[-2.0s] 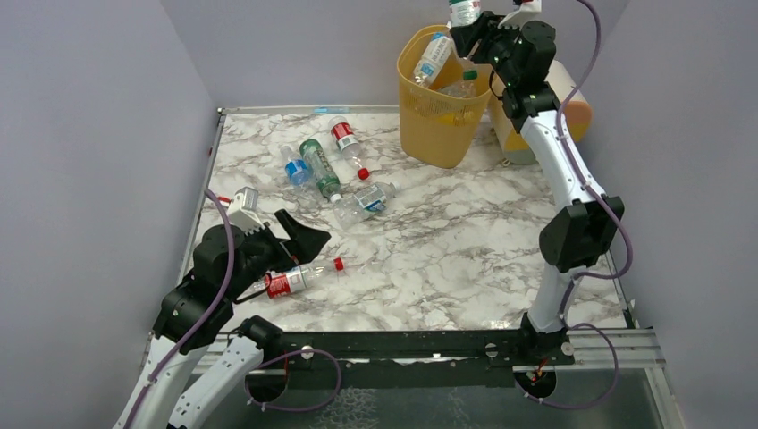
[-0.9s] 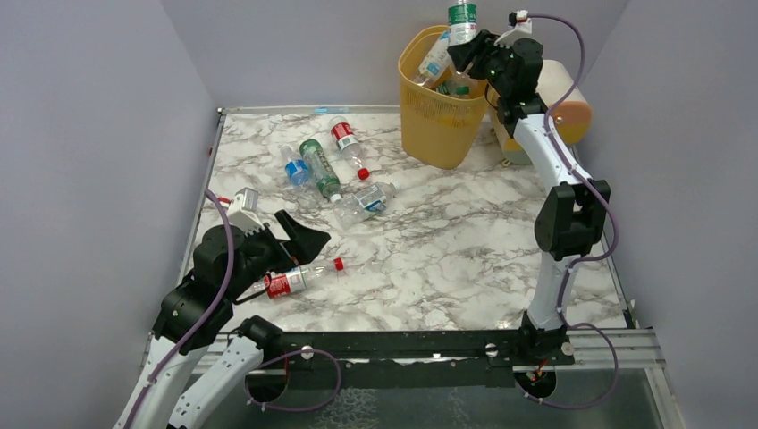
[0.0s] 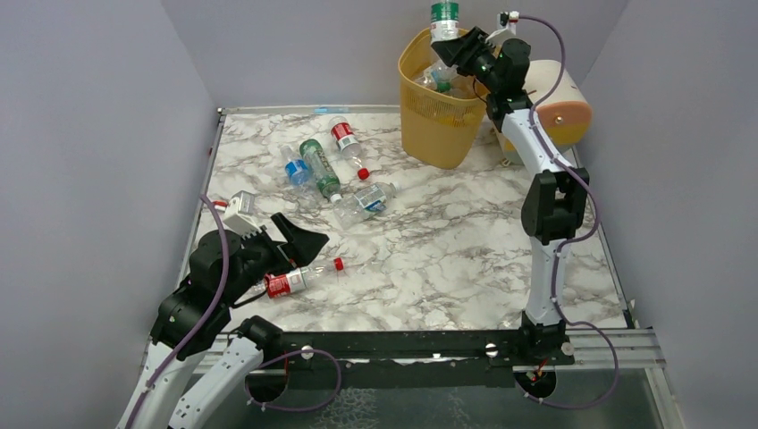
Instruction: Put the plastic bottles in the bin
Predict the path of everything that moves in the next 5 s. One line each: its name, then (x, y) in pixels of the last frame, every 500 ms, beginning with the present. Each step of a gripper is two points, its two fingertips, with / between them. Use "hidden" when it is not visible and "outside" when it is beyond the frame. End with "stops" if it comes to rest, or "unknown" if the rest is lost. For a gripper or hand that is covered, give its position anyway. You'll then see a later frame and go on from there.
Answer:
clear bottle with green and white label: (444, 38) (425, 56) stops
clear bottle with red label and red cap: (297, 279) (297, 279) (297, 279) (297, 279) (297, 279) (297, 279) (297, 279) (297, 279) (296, 278) (304, 273) (329, 259)
left gripper: (328, 238)/(276, 214) (328, 238)/(276, 214) (334, 240)/(293, 212) (341, 242)/(311, 209) (347, 244)/(328, 206) (338, 227)/(301, 198) (319, 217)/(260, 201) (308, 217)/(242, 207) (306, 219)/(239, 209) (310, 217)/(244, 206) (314, 214)/(250, 201)
right gripper: (432, 45)/(456, 53) (428, 57)/(456, 76) (416, 100)/(443, 116) (404, 144)/(430, 156) (392, 187)/(417, 196) (359, 220)/(383, 224) (324, 265)/(350, 266) (301, 281)/(329, 288) (293, 278)/(322, 291) (305, 273)/(334, 288) (331, 264)/(358, 283)

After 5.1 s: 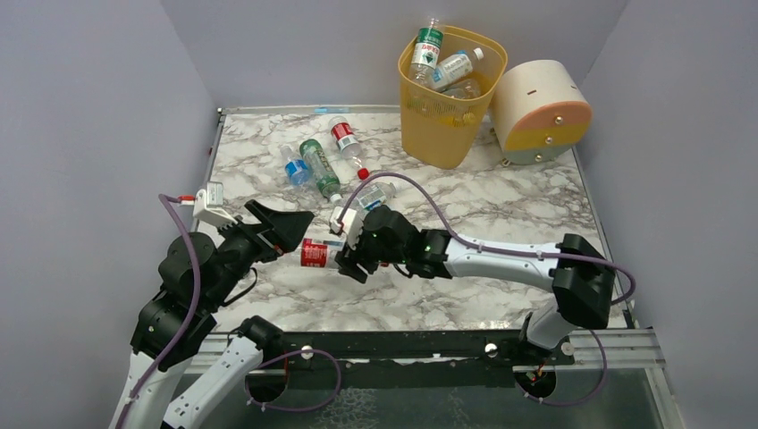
clear bottle with green and white label: (425, 56) (425, 56) (425, 56) (425, 56) (425, 56) (428, 58) (436, 65) (446, 66) (454, 59) stops
clear bottle with red label and red cap: (335, 255) (375, 196) (420, 85) (446, 52) (458, 35) (457, 39) (457, 51) (448, 67) (452, 73) stops
left gripper: (314, 213)/(250, 201) (324, 214)/(268, 198) (345, 225)/(298, 201) (346, 230)/(301, 206) (348, 233)/(304, 208) (350, 233)/(308, 206) (351, 233)/(311, 205) (354, 232)/(317, 202) (359, 227)/(333, 193) (365, 216)/(356, 180) (376, 204)/(376, 170)
right gripper: (338, 262)/(364, 282) (377, 198)/(393, 228) (409, 106)/(431, 126) (432, 69)/(455, 82) (444, 49)/(467, 58) (438, 61)/(463, 71) (441, 67)/(468, 81) (451, 53)/(476, 76) (455, 74)/(476, 99) (452, 118)/(473, 139) (450, 141)/(471, 161)

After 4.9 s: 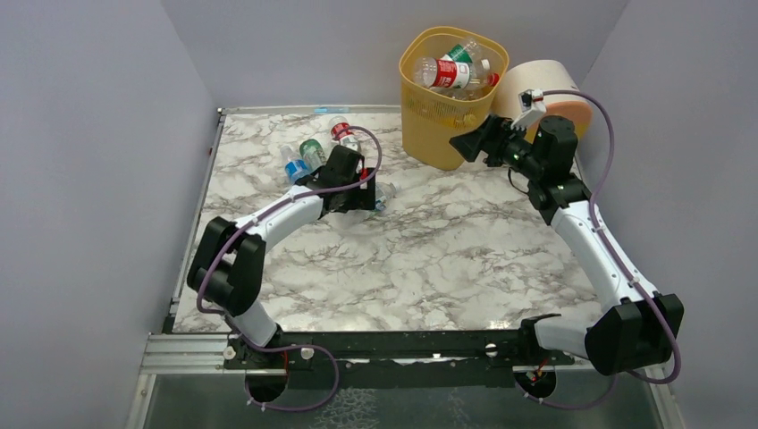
left gripper: (374, 206)/(374, 173) (379, 206)/(379, 170) (379, 223)/(380, 187) (386, 228)/(387, 192) (392, 233)/(394, 196) (397, 237)/(400, 200) (393, 236)/(396, 200) (387, 235)/(391, 200) (382, 241)/(385, 205) (378, 249)/(382, 213) (379, 251)/(383, 215)
right gripper: (450, 141)/(471, 160) (448, 145)/(470, 164) (447, 152)/(468, 169) (444, 162)/(465, 178) (442, 171)/(462, 187) (439, 180)/(459, 194) (439, 182)/(459, 196) (438, 182)/(459, 197) (435, 185)/(456, 200) (430, 191)/(452, 204) (425, 196)/(448, 207)

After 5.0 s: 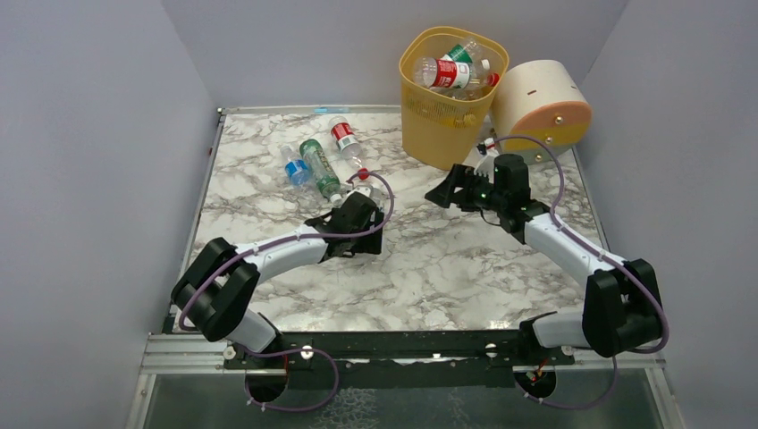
clear bottle with green and white label: (455, 59) (455, 59) (455, 59) (455, 59) (455, 59) (455, 59) (455, 59) (455, 59) (455, 59) (448, 57) (435, 52)
clear bottle with blue-green label and white cap: (368, 209) (368, 210) (367, 211) (379, 207) (392, 202) (395, 205) (397, 207) (396, 173) (445, 95) (475, 65) (475, 60)
left gripper: (379, 251)/(383, 214) (378, 250)/(383, 215) (378, 249)/(383, 216) (385, 247)/(381, 214) (393, 244)/(379, 211) (395, 245)/(381, 212) (396, 245)/(382, 212) (403, 218)/(380, 186) (389, 214)/(354, 186) (385, 216)/(355, 187) (384, 216)/(358, 187)
right gripper: (425, 196)/(448, 207) (425, 195)/(448, 207) (425, 194)/(448, 207) (414, 189)/(438, 200) (401, 183)/(425, 192) (394, 188)/(418, 196) (388, 191)/(411, 197) (387, 155)/(412, 163) (449, 70)/(471, 84) (484, 40)/(502, 58) (480, 36)/(497, 55)

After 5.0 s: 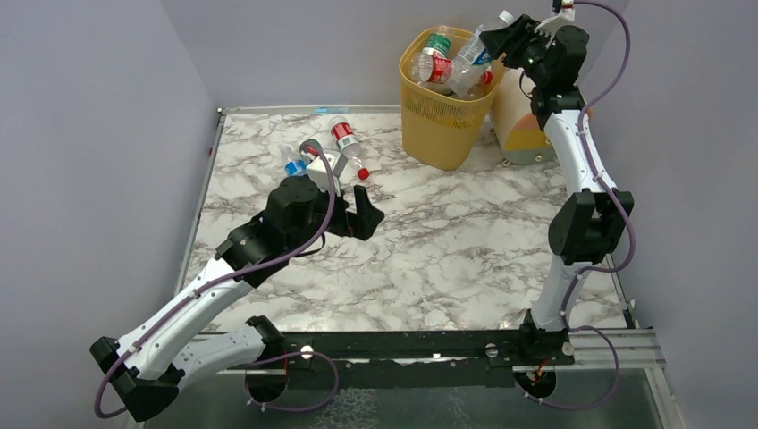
clear bottle with red label and red cap: (448, 71) (447, 71) (446, 73) (445, 78) (443, 84) stops
clear bottle with blue-green label and white cap: (475, 60) (473, 60) (468, 63) (465, 64) (461, 66) (459, 70) (460, 78) stops
left gripper: (384, 216)/(358, 186) (381, 225)/(355, 196) (382, 234)/(360, 203) (385, 234)/(364, 203) (387, 228)/(365, 196) (388, 228)/(364, 196) (385, 228)/(358, 196) (377, 226)/(350, 194) (370, 206)/(352, 174) (365, 197)/(356, 165) (363, 198)/(354, 170)
right gripper: (480, 36)/(497, 55) (478, 38)/(495, 57) (474, 42)/(491, 61) (470, 47)/(487, 65) (466, 52)/(484, 70) (466, 55)/(484, 73) (475, 56)/(492, 76) (488, 74)/(506, 98) (477, 131)/(502, 152) (469, 154)/(496, 172) (466, 157)/(494, 175)

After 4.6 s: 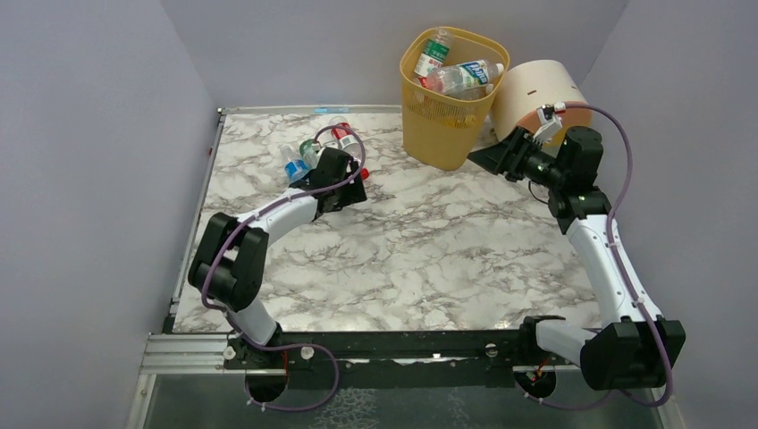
green tea bottle with white cap: (320, 168) (319, 167) (319, 165) (319, 157) (320, 147) (351, 109) (394, 59) (418, 25) (419, 24) (426, 28) (428, 36)
left gripper: (366, 198)/(356, 166) (361, 198)/(352, 172) (357, 198)/(349, 177) (352, 193)/(342, 174) (347, 187)/(334, 171) (369, 153)/(354, 136) (400, 110)/(385, 90) (418, 75)/(403, 55) stops

